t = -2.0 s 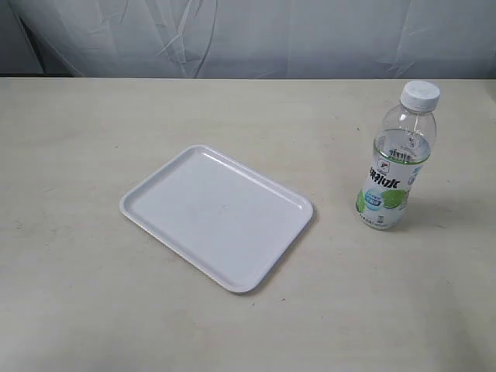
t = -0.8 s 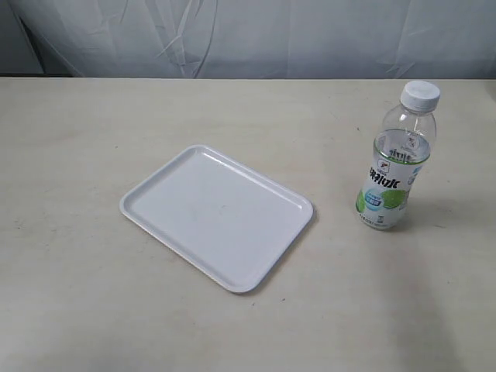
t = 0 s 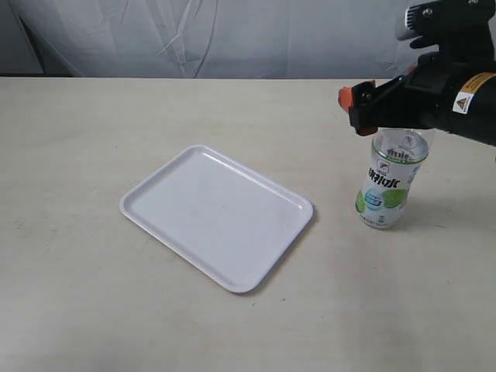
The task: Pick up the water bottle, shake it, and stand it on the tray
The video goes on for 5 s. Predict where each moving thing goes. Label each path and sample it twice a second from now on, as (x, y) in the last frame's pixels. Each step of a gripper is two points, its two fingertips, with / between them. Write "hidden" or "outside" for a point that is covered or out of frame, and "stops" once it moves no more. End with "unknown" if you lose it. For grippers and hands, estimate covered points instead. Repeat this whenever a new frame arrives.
clear water bottle: (398, 157) (396, 157) (396, 157) (397, 157) (394, 154) (389, 150) (344, 62) (283, 76) (237, 20) (251, 17) (269, 99)
robot's right gripper: (341, 99)/(409, 76) (344, 119)/(409, 90) (341, 125)/(405, 99) (348, 143)/(410, 120) (360, 156)/(422, 136) (366, 163)/(408, 149) (349, 119)/(397, 104) (253, 104)/(300, 81) (225, 143)/(270, 114) (218, 44)/(276, 15) (243, 122)/(290, 97)

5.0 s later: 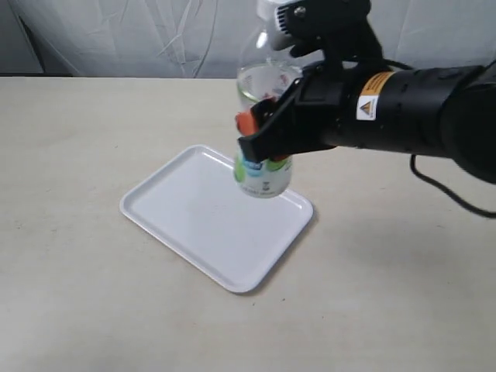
clear water bottle: (269, 99) (231, 87) (319, 88) (222, 108) (258, 94) (248, 132) (244, 152) (243, 161) stops
robot's right gripper: (243, 122)/(290, 97) (199, 109)/(250, 89) (287, 104)/(334, 92) (182, 148)/(230, 125) (229, 102)/(276, 88) (222, 152)/(262, 134) (221, 171)/(259, 149) (212, 175)/(262, 143) (207, 139)/(262, 106) (273, 12)/(275, 11) outside

